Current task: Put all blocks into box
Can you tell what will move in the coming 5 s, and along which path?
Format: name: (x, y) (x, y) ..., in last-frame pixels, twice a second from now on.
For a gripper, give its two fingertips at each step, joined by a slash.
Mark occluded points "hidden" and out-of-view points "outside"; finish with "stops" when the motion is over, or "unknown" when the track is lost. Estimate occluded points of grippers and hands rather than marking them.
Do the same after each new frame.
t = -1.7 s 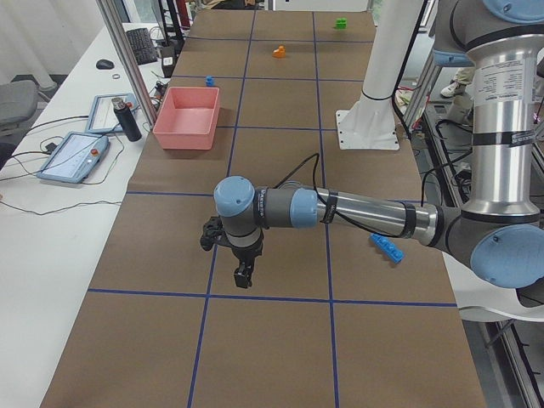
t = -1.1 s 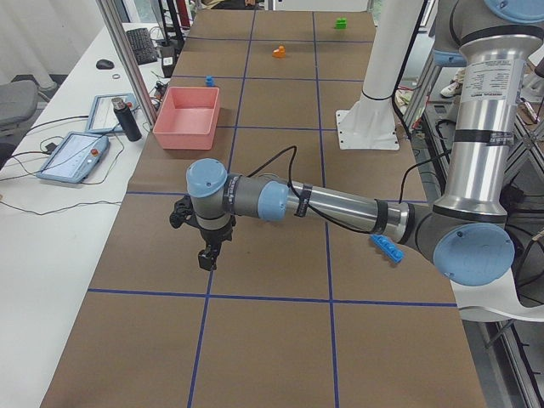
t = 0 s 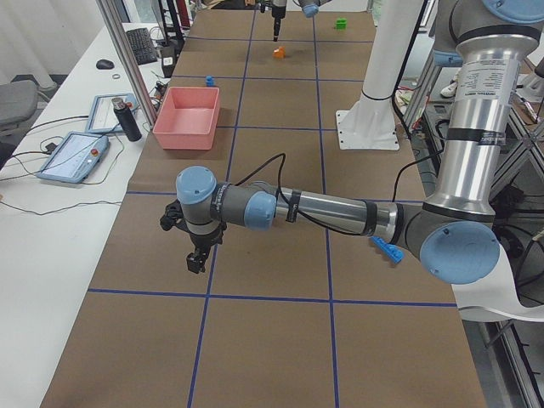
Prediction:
orange block: (279, 53) (279, 53) (274, 51) (268, 50) (251, 50) (224, 57) (208, 74) (193, 91) (194, 100) (197, 107) (200, 111)
robot's left gripper: (202, 270)/(218, 244) (201, 269)/(218, 244) (202, 268)/(218, 243) (201, 268)/(218, 243) (201, 267)/(218, 242) (203, 263)/(219, 238) (203, 263)/(219, 238) (203, 262)/(219, 237) (200, 244)/(218, 221) (214, 215)/(232, 195) (238, 206)/(253, 191)
robot's right gripper: (275, 43)/(276, 36) (279, 52)/(281, 44) (282, 55)/(283, 48) (280, 54)/(280, 51) (255, 49)/(256, 47) (220, 61)/(221, 58) (193, 86)/(194, 82) (195, 97)/(196, 93) (194, 99)/(197, 88) (187, 81)/(192, 70) (208, 49)/(211, 40)

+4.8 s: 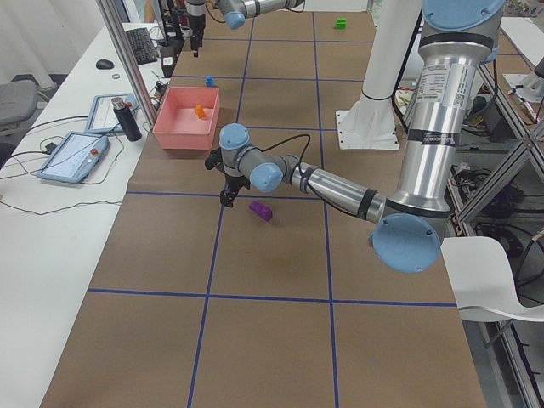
purple block: (261, 210) (261, 210) (261, 210) (254, 197) (242, 171) (222, 146) (198, 121) (192, 121) (196, 132) stops
robot's left gripper: (231, 206)/(246, 189) (248, 212)/(263, 197) (255, 215)/(269, 202) (260, 211)/(265, 206) (247, 184)/(251, 178) (221, 136)/(223, 130) (195, 117)/(197, 112) (190, 118)/(191, 113) (191, 120)/(193, 114) (190, 118)/(196, 105) (191, 117)/(197, 104)
robot's right gripper: (197, 58)/(201, 48) (220, 43)/(223, 35) (222, 43)/(225, 34) (222, 43)/(225, 35) (222, 47)/(225, 38) (220, 52)/(222, 43) (220, 55)/(222, 46) (218, 58)/(220, 49) (218, 59)/(220, 50) (211, 65)/(213, 55) (205, 79)/(208, 69)

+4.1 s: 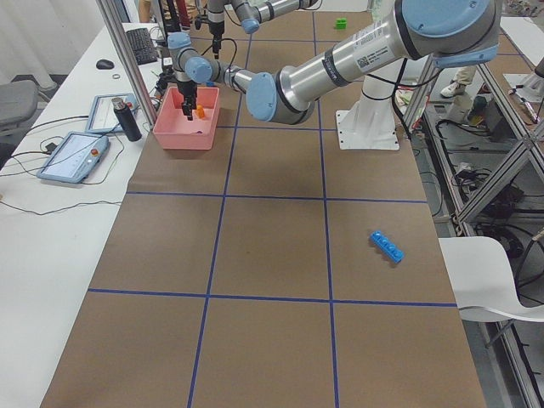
small blue block: (209, 82) hidden hidden hidden hidden hidden hidden hidden hidden (189, 113) (189, 113)
robot's left gripper: (191, 120)/(194, 111) (190, 118)/(196, 105) (192, 118)/(198, 105) (194, 120)/(200, 107) (195, 122)/(201, 109) (196, 126)/(203, 113) (186, 131)/(195, 118) (179, 139)/(189, 124) (195, 165)/(204, 147) (243, 179)/(252, 160) (303, 194)/(314, 176)
robot's right gripper: (217, 60)/(219, 51) (208, 68)/(211, 58) (206, 82)/(209, 72) (209, 87)/(212, 78) (208, 85)/(209, 81) (187, 74)/(190, 71) (178, 77)/(181, 74) (178, 83)/(187, 75) (178, 69)/(185, 59) (183, 58)/(190, 49) (204, 45)/(209, 36)

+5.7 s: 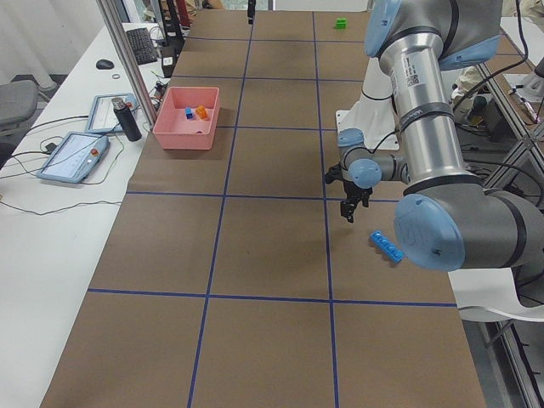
long blue block: (387, 247) (387, 247) (385, 246) (382, 241) (373, 231) (338, 192) (297, 154) (249, 118) (212, 99) (188, 98) (187, 117)
robot's left gripper: (349, 222)/(364, 207) (368, 236)/(383, 223) (373, 244)/(387, 232) (377, 243)/(383, 239) (368, 226)/(373, 221) (337, 193)/(341, 188) (290, 152)/(293, 145) (243, 116)/(244, 110) (201, 91)/(202, 85) (182, 97)/(182, 93) (181, 106)/(184, 96)
robot's right gripper: (250, 26)/(251, 17) (263, 21)/(264, 13) (263, 21)/(264, 13) (262, 21)/(264, 13) (262, 21)/(263, 13) (261, 23)/(263, 14) (256, 28)/(257, 20) (251, 31)/(252, 22) stops

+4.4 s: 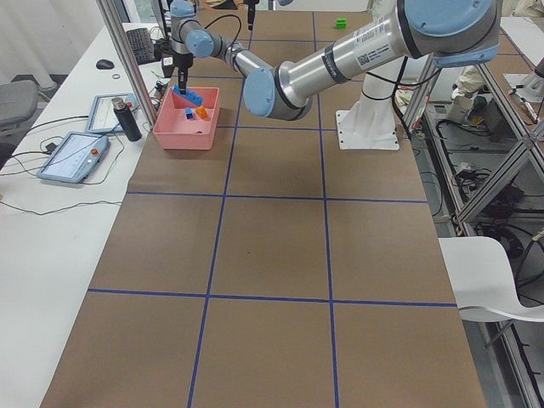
long blue block: (188, 95) (187, 114) (187, 132) stops
green block: (341, 24) (341, 24) (341, 24) (341, 24) (341, 24) (341, 24) (341, 24) (341, 24) (340, 23) (339, 23) (321, 21)
robot's left gripper: (184, 94)/(184, 89) (181, 106)/(184, 98) (180, 103)/(187, 89) (176, 120)/(187, 106) (159, 172)/(178, 157) (157, 232)/(181, 216) (165, 239)/(190, 223) (168, 238)/(192, 222) stops
robot's right gripper: (251, 31)/(252, 23) (251, 31)/(252, 23) (252, 29)/(253, 21) (269, 18)/(268, 9) (296, 13)/(295, 4) (320, 15)/(318, 7) (337, 21)/(335, 13) (344, 23)/(342, 16) (345, 24)/(343, 18) (343, 25)/(342, 22) (335, 25)/(334, 22)

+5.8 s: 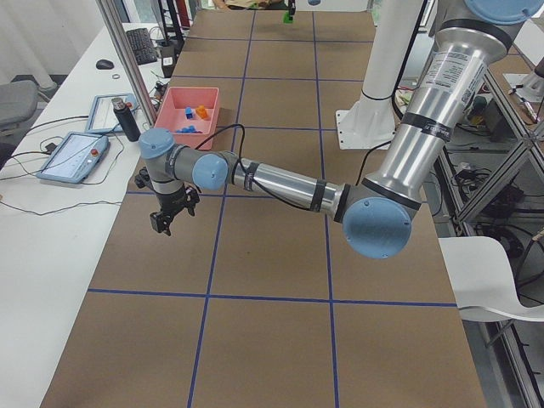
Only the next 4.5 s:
green block: (288, 18) (251, 21) (219, 41) (196, 63) (188, 85) (195, 117) stops
robot's left gripper: (169, 234)/(191, 216) (173, 229)/(192, 210) (176, 220)/(192, 201) (178, 216)/(194, 197) (179, 214)/(195, 196) (182, 213)/(198, 195) (183, 213)/(198, 195) (190, 236)/(204, 216) (188, 268)/(203, 244) (202, 300)/(216, 270)
robot's right gripper: (288, 20)/(287, 18) (251, 16)/(251, 13) (224, 44)/(225, 41) (195, 66)/(198, 63) (186, 86)/(189, 83) (190, 104)/(195, 100) (190, 109)/(200, 100) (189, 84)/(196, 73) (198, 59)/(202, 49) (220, 38)/(222, 30)

